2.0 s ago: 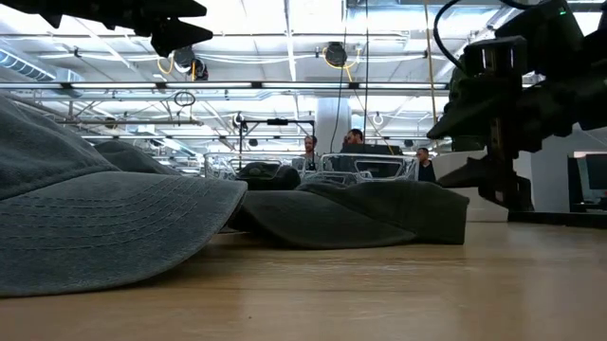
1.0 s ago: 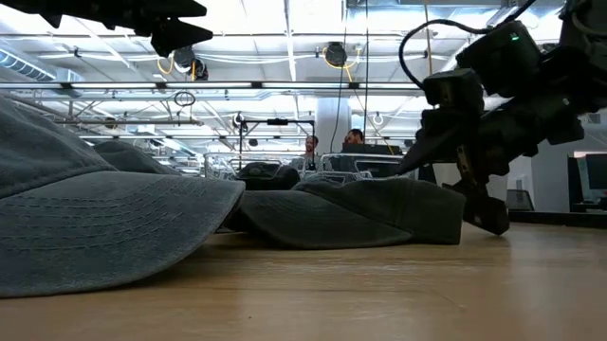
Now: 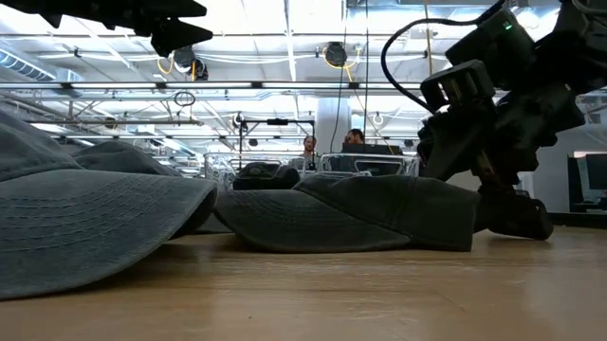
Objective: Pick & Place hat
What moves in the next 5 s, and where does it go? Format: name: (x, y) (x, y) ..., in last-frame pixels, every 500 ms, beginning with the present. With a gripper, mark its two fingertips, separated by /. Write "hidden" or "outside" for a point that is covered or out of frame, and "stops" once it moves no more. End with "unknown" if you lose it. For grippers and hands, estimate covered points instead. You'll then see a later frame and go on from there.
dark green baseball cap: (349, 215) (345, 214) (311, 210) (302, 210) (292, 210) (287, 211) (286, 212) (263, 211) (233, 211) stops
grey baseball cap with stitched brim: (76, 208) (76, 208) (64, 214) (63, 216) (61, 217) (60, 218) (60, 218) (52, 213) (39, 207) stops
grey baseball cap: (140, 189) (140, 189) (125, 190) (121, 190) (116, 190) stops
robot's right gripper: (489, 263)/(516, 294) (433, 232)/(452, 263) (364, 149)/(376, 191) (347, 94)/(353, 141) (344, 64)/(344, 112) (361, 172)/(374, 207) (365, 200)/(380, 228) (340, 213)/(356, 243) (324, 169)/(335, 208) (346, 132)/(342, 173) (363, 150)/(349, 160)

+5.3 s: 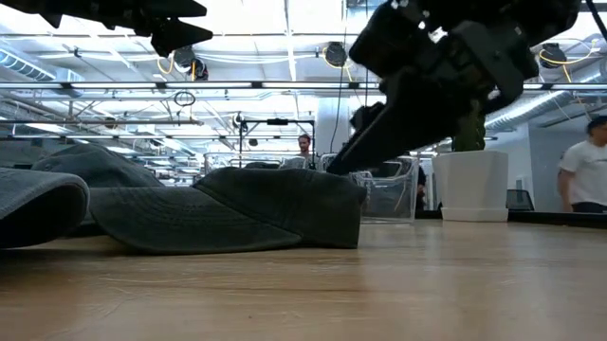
dark green baseball cap: (231, 211) (228, 211) (216, 173) (284, 100) (323, 63) (316, 66) (303, 51) (298, 37) (300, 42) (275, 45) (261, 30)
robot's left gripper: (214, 35)/(208, 12) (214, 34)/(208, 12) (214, 35)/(208, 12) (217, 13)/outside (222, 38)/(226, 15) (253, 48)/(258, 13) (264, 63)/(269, 26) (269, 36)/(269, 9) (269, 26)/(269, 17) (254, 20)/(254, 19) (236, 2)/(236, 1)
robot's right gripper: (349, 167)/(335, 175) (338, 233)/(327, 231) (313, 153)/(312, 153) (356, 54)/(356, 54) (353, 60)/(353, 60) (347, 64)/(347, 64) (343, 57)/(343, 57) (344, 55)/(344, 55) (348, 60)/(348, 60) (349, 79)/(353, 77) (338, 70)/(337, 87)

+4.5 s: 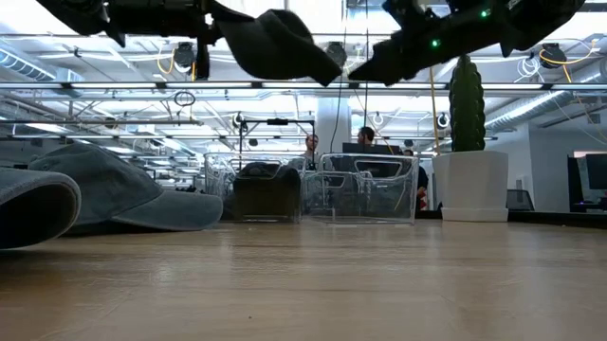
dark green baseball cap: (275, 45) (261, 30) (258, 21) (264, 23) (268, 25) (269, 26) (268, 26) (283, 42) (298, 59) (309, 68) (314, 55)
robot's left gripper: (254, 20)/(254, 19) (236, 2)/(236, 1) outside outside outside outside outside outside (232, 4)/outside (233, 16)/(230, 1) (234, 25)/(231, 11)
robot's right gripper: (349, 79)/(353, 77) (338, 70)/(337, 87) (327, 26)/(315, 56) outside/(306, 22) outside outside outside outside (284, 14)/(284, 14) (287, 32)/(287, 32) (292, 20)/(292, 20)

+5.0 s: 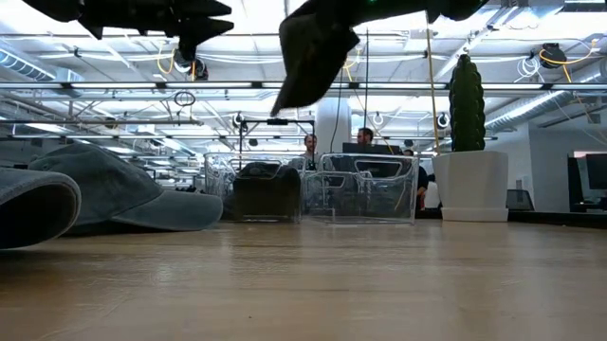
dark green baseball cap: (314, 55) (317, 49) (315, 44) (313, 43) (310, 44) (305, 53) (292, 63) (275, 46) (266, 21) hidden hidden
robot's left gripper: (234, 25)/(231, 11) (241, 71)/(249, 71) (258, 62)/(263, 79) (281, 43)/(289, 64) (274, 46)/(285, 66) (271, 58)/(271, 59) (251, 53)/(252, 54) (231, 40)/(232, 41) (231, 14)/(232, 14) outside outside
robot's right gripper: (292, 20)/(292, 20) (300, 15)/(300, 15) (302, 11)/(302, 11) (300, 7)/(300, 7) (298, 5)/(298, 5) (296, 12)/(296, 12) (290, 32)/(294, 34) (292, 64)/(298, 60) (325, 103)/(329, 89) (296, 51)/(300, 37) outside

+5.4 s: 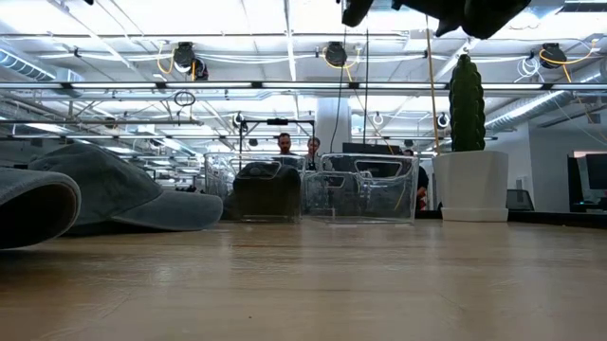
dark green baseball cap: hidden hidden hidden (263, 2) (278, 3) (275, 5) (272, 8) (267, 16) (252, 40) (245, 66) (244, 93)
robot's left gripper: outside outside outside outside (229, 3)/outside outside outside outside outside (233, 26)/(233, 26) (251, 64)/(251, 65)
robot's right gripper: outside outside outside outside outside (325, 5)/(325, 5) outside (321, 5)/(321, 5) (321, 34)/(327, 33) (345, 22)/(360, 22) (351, 28)/(364, 27)

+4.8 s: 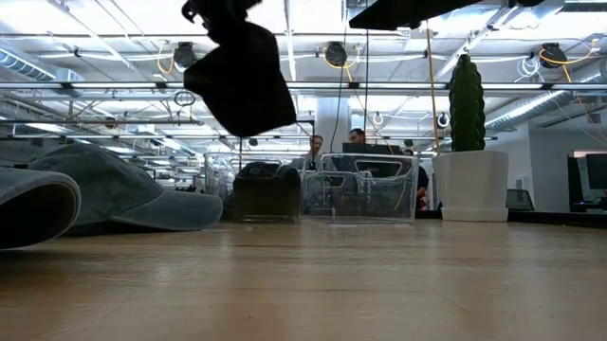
dark green baseball cap: (241, 83) (251, 111) (246, 127) (248, 142) (256, 165) stops
robot's left gripper: (244, 52)/(244, 52) (257, 86)/(257, 86) (251, 104)/(251, 104) (256, 124)/(256, 124) (267, 155)/(267, 155) (272, 165)/(273, 165) (268, 148)/(276, 150) (218, 112)/(235, 116) (201, 141)/(202, 141) (207, 145)/(207, 145) (223, 163)/(223, 163)
robot's right gripper: (350, 26)/(364, 24) (351, 28)/(364, 27) (351, 29)/(364, 27) (351, 29)/(364, 28) (351, 29)/(364, 28) (351, 32)/(365, 30) (351, 32)/(364, 31) (351, 35)/(365, 33) stops

